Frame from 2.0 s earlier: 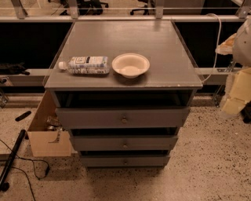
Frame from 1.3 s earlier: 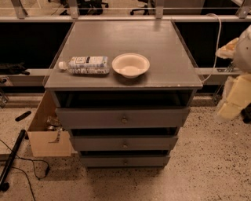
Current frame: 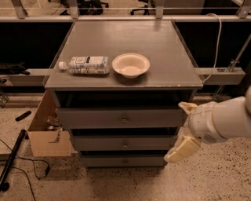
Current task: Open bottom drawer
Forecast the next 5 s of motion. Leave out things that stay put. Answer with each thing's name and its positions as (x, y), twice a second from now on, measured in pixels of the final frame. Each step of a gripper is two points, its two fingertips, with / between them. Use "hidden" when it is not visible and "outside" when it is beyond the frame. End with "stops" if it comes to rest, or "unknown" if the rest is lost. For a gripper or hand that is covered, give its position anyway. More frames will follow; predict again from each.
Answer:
robot gripper with tan fingers: (179, 104)/(166, 159) (177, 107)/(165, 162) (169, 112)/(159, 167) (168, 121)/(162, 171) (168, 130)/(165, 175) (168, 136)/(166, 177) (169, 139)/(166, 178) (172, 144)/(169, 181) (166, 153)/(163, 188) (157, 162)/(155, 196) (153, 168)/(150, 199)

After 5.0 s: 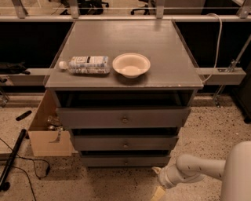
robot gripper with tan fingers: (153, 168)/(150, 199) (155, 167)/(152, 199) (155, 165)/(152, 199) (155, 163)/(152, 198) (153, 161)/(149, 196) (152, 155)/(146, 187) (153, 151)/(147, 181) (153, 151)/(146, 180) (152, 152)/(145, 180) (150, 151)/(142, 178) (149, 150)/(141, 176)

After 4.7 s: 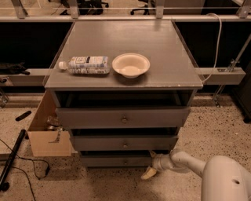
robot gripper with tan fingers: (149, 150)/(142, 178) (150, 149)/(141, 175) (150, 149)/(140, 172) (150, 149)/(140, 170) (149, 150)/(141, 168) (147, 152)/(141, 166) (146, 154)/(142, 164) (146, 155)/(143, 165) (147, 156)/(144, 166) (147, 157)/(144, 166) (148, 155)/(145, 166)

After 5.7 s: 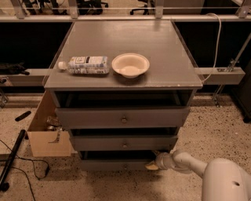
robot gripper with tan fingers: (152, 150)/(146, 166) (151, 154)/(146, 167) (149, 158)/(147, 168) (149, 160)/(147, 167) (150, 165)/(149, 168) (150, 165)/(149, 168) (154, 160)/(149, 176) (157, 154)/(148, 184) (156, 152)/(146, 180) (154, 150)/(144, 174) (151, 152)/(145, 170)

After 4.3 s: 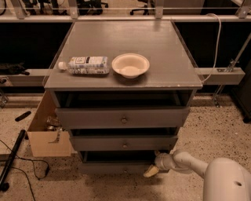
robot gripper with tan fingers: (155, 150)/(144, 175) (152, 151)/(144, 171) (150, 153)/(145, 168) (148, 155)/(145, 166) (149, 158)/(146, 168) (149, 160)/(147, 170) (149, 160)/(147, 170) (150, 158)/(147, 170) (155, 152)/(146, 173) (153, 159)/(148, 175) (151, 167)/(149, 177)

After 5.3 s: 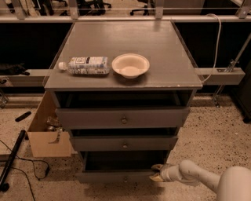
gray drawer with round knob: (125, 168) (125, 169) (125, 169) (125, 169) (125, 169) (125, 169) (125, 171) (125, 171) (125, 172) stops
robot gripper with tan fingers: (151, 167)/(150, 177) (152, 169)/(151, 179) (152, 169)/(150, 180) (153, 168)/(150, 182) (155, 165)/(149, 189) (154, 169)/(151, 183) (154, 173)/(152, 183) (154, 174)/(152, 184) (155, 175)/(153, 185) (156, 180)/(156, 188) (155, 181)/(155, 189)

